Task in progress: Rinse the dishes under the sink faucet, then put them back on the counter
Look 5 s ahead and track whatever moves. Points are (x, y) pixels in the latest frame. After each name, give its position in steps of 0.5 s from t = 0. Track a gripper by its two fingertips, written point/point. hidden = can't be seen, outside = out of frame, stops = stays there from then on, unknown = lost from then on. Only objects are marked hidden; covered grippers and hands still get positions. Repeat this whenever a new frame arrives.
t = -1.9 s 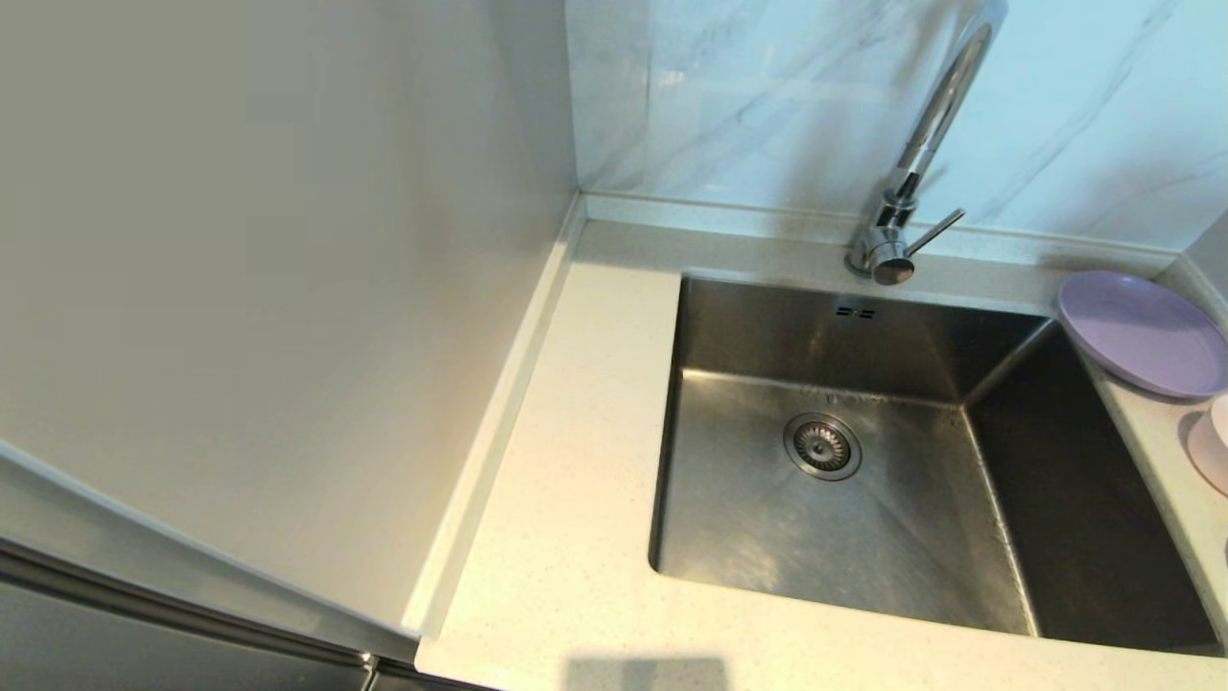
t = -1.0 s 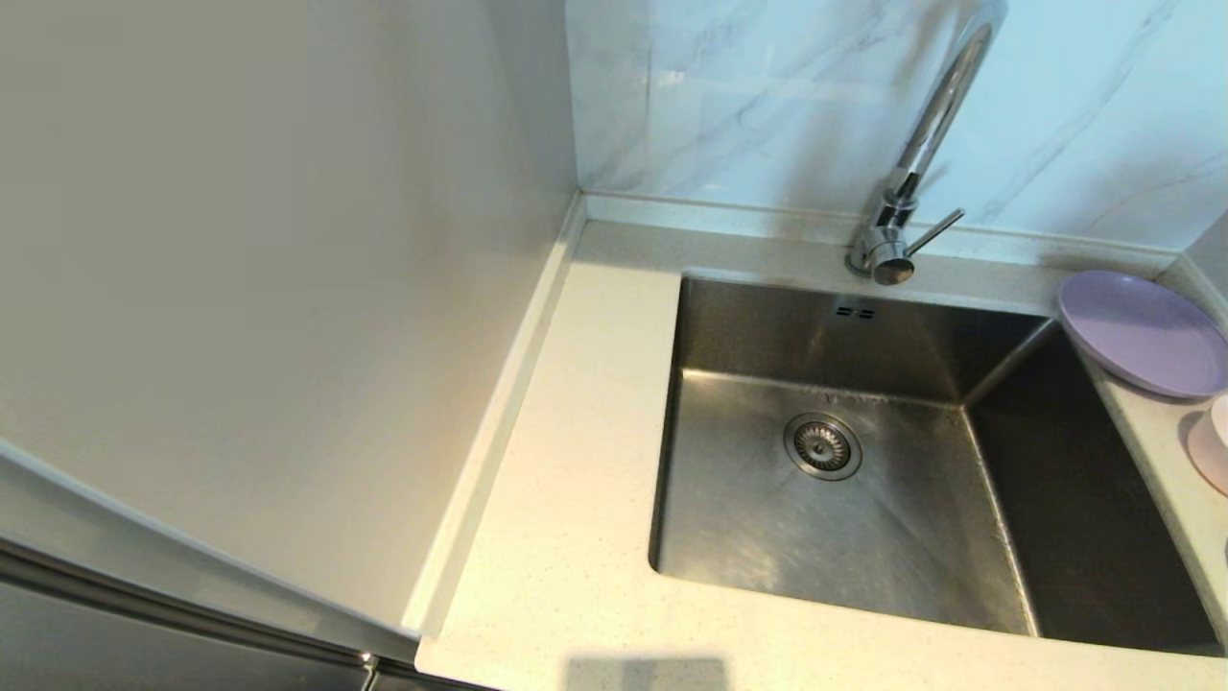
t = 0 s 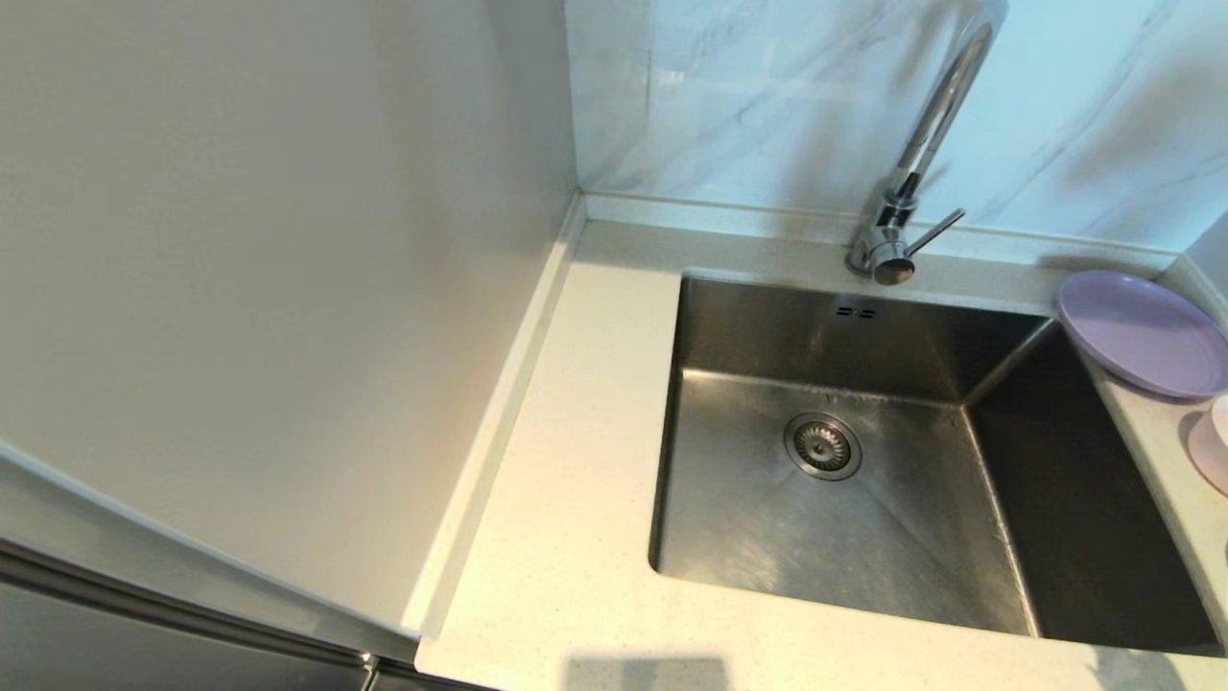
robot's right gripper: outside outside (1204, 318)/(1207, 319) (1168, 256)/(1169, 258) (1107, 216)/(1109, 217) (1097, 182)/(1098, 184) (1067, 194)/(1066, 196) (1035, 182)/(1035, 185) (1006, 187)/(1006, 189) (994, 183)/(993, 185) (979, 175)/(978, 177)

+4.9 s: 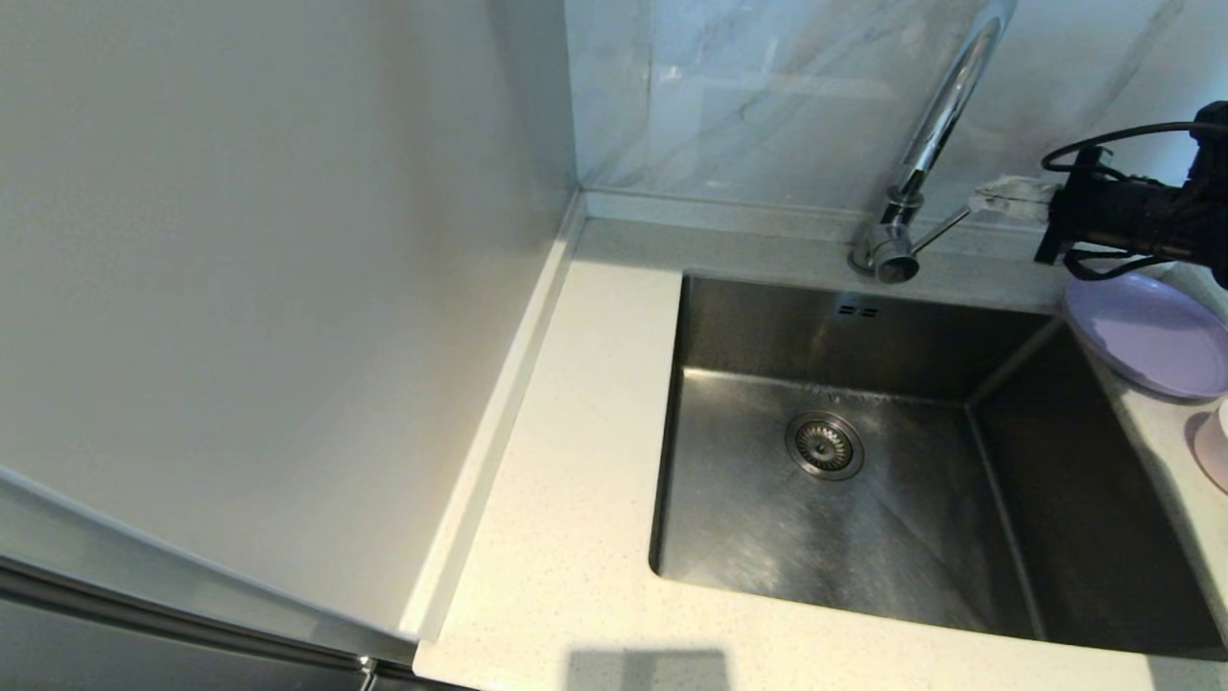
robot's right gripper: (984, 176)/(983, 178) (962, 173)/(961, 175) (959, 179)/(959, 181) (957, 186)/(956, 188) (959, 190)/(959, 192) (958, 198)/(957, 200) (962, 201)/(962, 203) (974, 203)/(974, 205) (1016, 192)/(1016, 194) (1062, 174)/(1061, 176) (1126, 152)/(1126, 155)

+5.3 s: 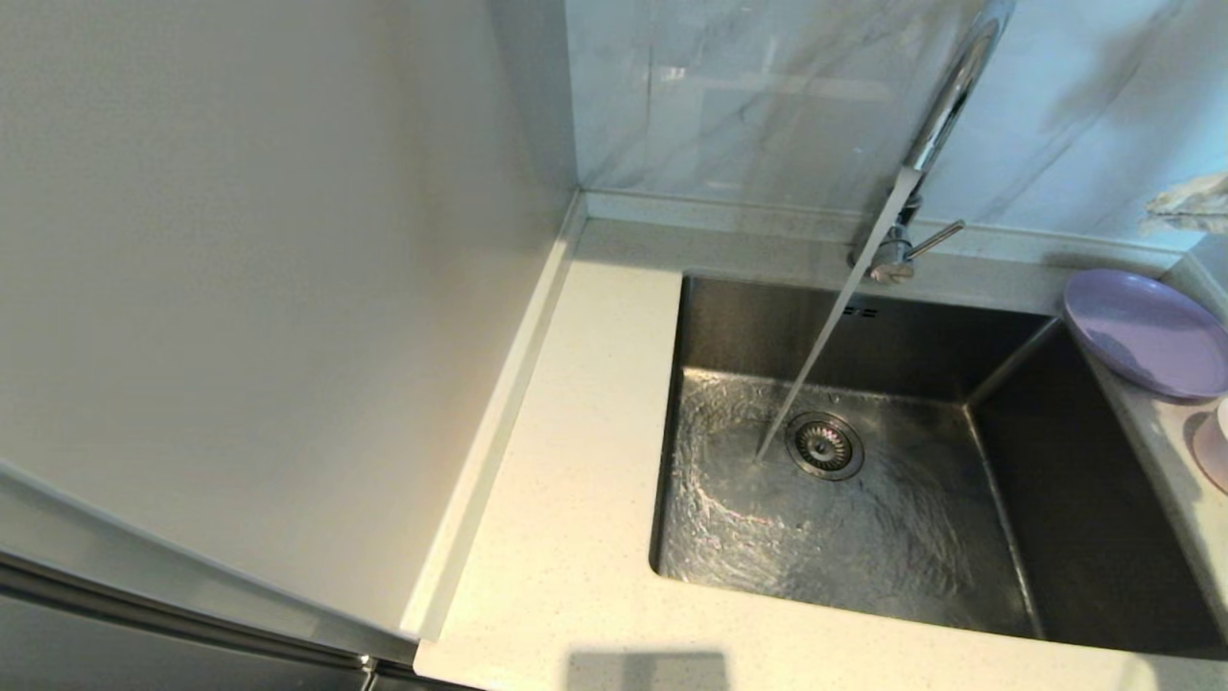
robot's right gripper: (1159, 189)/(1160, 192) (1203, 314)/(1206, 315) outside outside outside outside outside outside outside outside (1219, 551)/outside

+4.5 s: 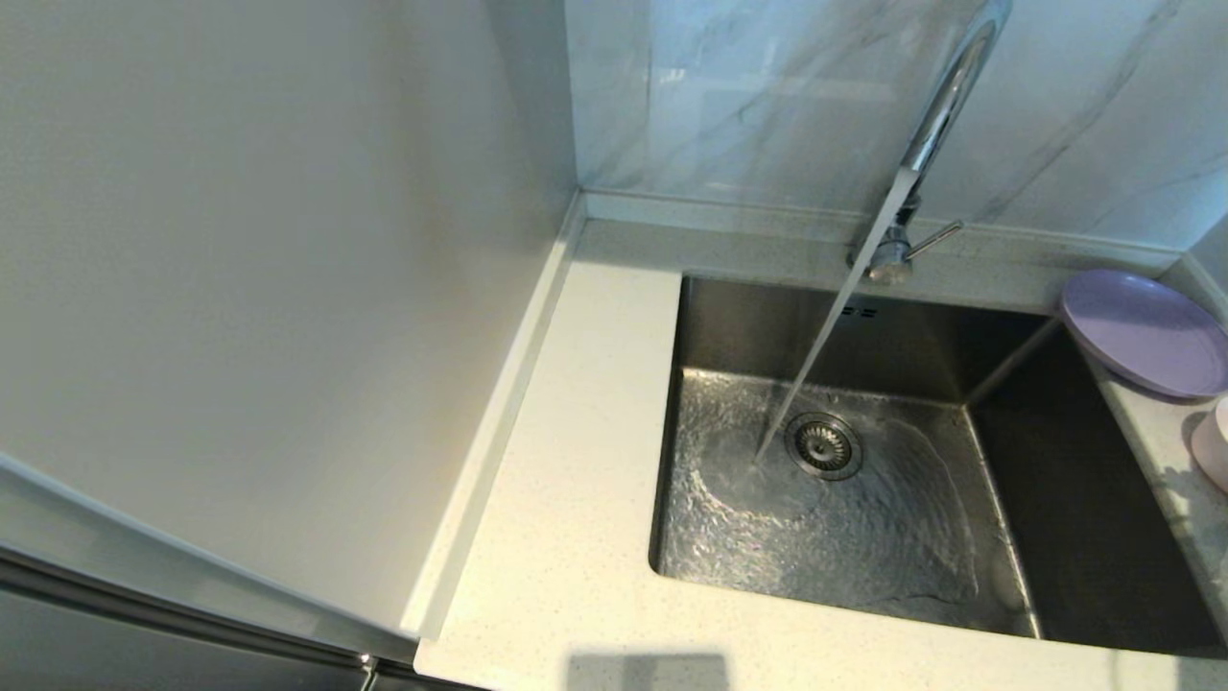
light gray bowl: hidden hidden hidden hidden hidden hidden hidden (1186, 532) (1079, 510) (917, 461) (840, 414)
robot's right gripper: outside (1218, 550)/outside (1217, 554)/outside outside outside outside outside outside (1126, 565)/(1125, 562) (942, 511)/(941, 507) (840, 432)/(840, 430)

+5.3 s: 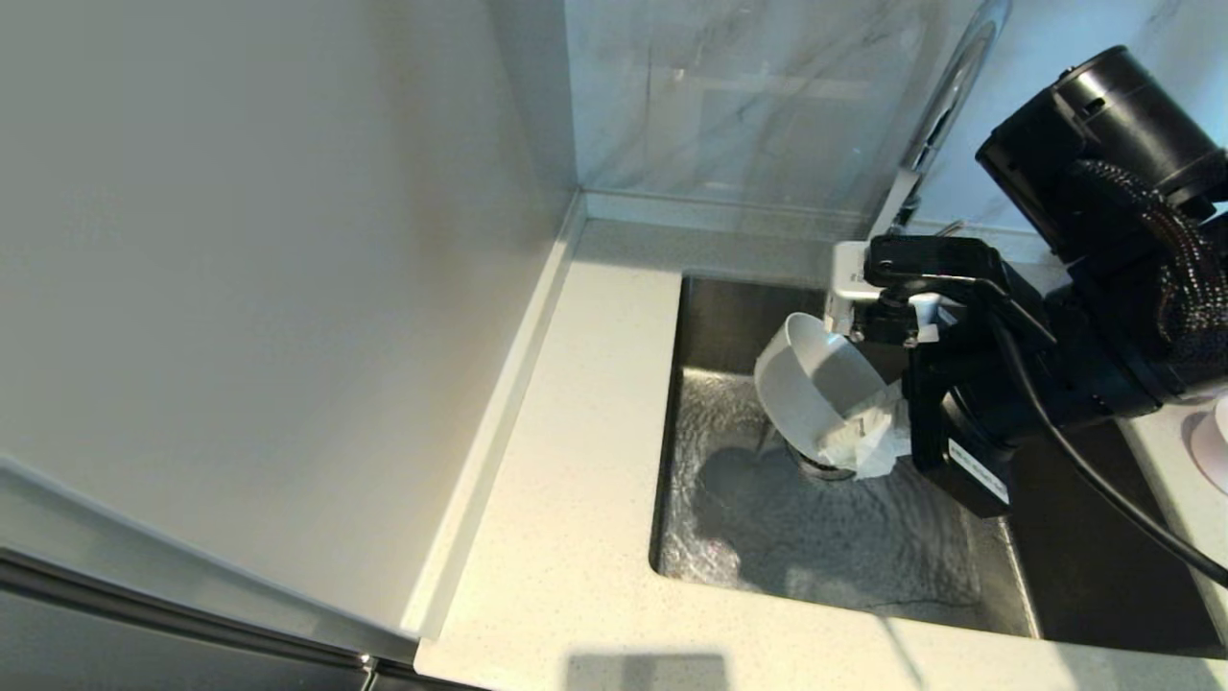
light gray bowl: (821, 390) (808, 366) (801, 339) (809, 336) (823, 329) (838, 321) (855, 316) (874, 316) (896, 312) (913, 321) (928, 334)
robot's right gripper: (831, 426)/(831, 423) (810, 394)/(810, 392) (788, 359)/(790, 357) (795, 353)/(796, 352) (799, 335)/(800, 334) (810, 330)/(812, 329) (835, 322)/(836, 321) (846, 319)/(848, 318) (865, 313)/(867, 312) (894, 303)/(896, 303) (918, 280)/(919, 281)

